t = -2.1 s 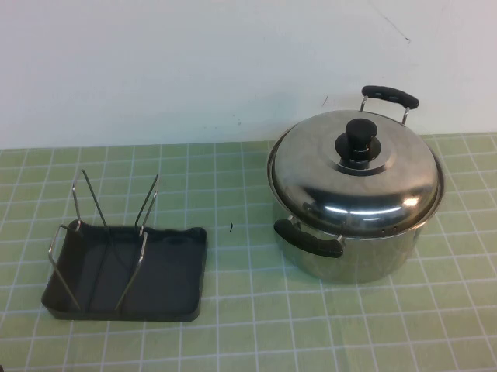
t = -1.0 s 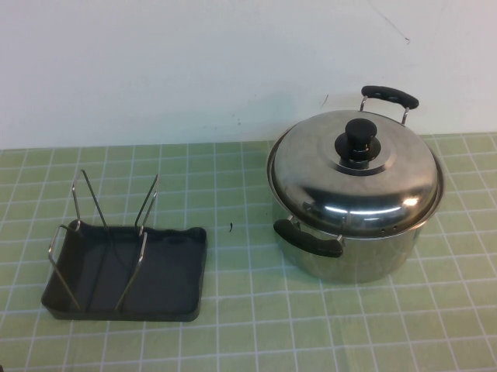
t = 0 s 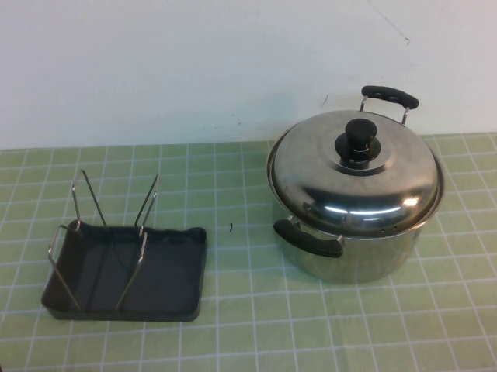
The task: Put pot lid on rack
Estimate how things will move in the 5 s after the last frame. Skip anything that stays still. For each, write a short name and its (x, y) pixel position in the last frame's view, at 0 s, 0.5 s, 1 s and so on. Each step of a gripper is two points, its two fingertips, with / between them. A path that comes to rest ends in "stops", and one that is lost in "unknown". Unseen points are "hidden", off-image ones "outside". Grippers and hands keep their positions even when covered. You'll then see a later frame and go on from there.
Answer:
steel pot lid with black knob: (355, 170) (355, 170) (355, 170) (355, 170) (355, 170) (355, 170) (355, 170) (355, 170) (303, 188) (214, 219) (126, 250)
robot's left gripper: outside outside outside outside outside outside outside outside outside outside (50, 350)/outside
robot's right gripper: outside outside outside outside outside (479, 83)/(479, 83) (348, 111)/(385, 76) (338, 138)/(369, 114) (340, 131)/(358, 116) (287, 74)/(306, 41) (89, 223)/(107, 170)

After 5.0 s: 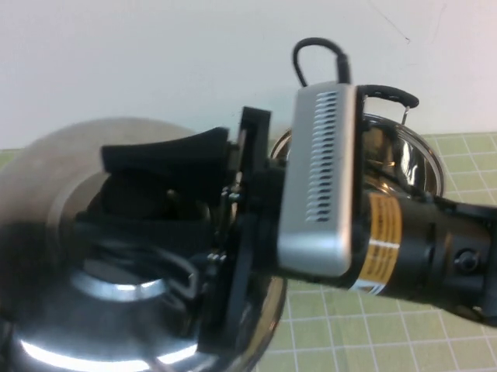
steel pot lid with black knob: (126, 250) (113, 271) (99, 293) (79, 210) (58, 127) (98, 126) (116, 157) (126, 182) (123, 201) (112, 219) (112, 219)
black tray rack with wire holders: hidden hidden (125, 263) (125, 263) (125, 263) (125, 263) (125, 263) (125, 262) (135, 260) stops
robot's left gripper: (50, 350)/outside outside outside (38, 292)/(41, 293) (90, 174)/(96, 175) (121, 187)/(127, 190) (121, 226)/(126, 230) (143, 247)/(148, 250) (141, 253)/(145, 256) (114, 239)/(152, 252) (34, 184)/(77, 197)
robot's right gripper: (89, 223)/(107, 170) (49, 249)/(68, 195) (28, 268)/(57, 168) (143, 123)/(164, 50) outside outside outside outside outside outside outside

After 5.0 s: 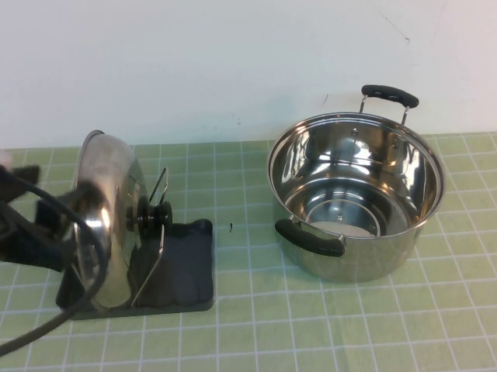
robot's left gripper: (34, 184)/(77, 197) outside outside outside (28, 363)/(28, 363) (22, 366)/(22, 366) outside outside stops

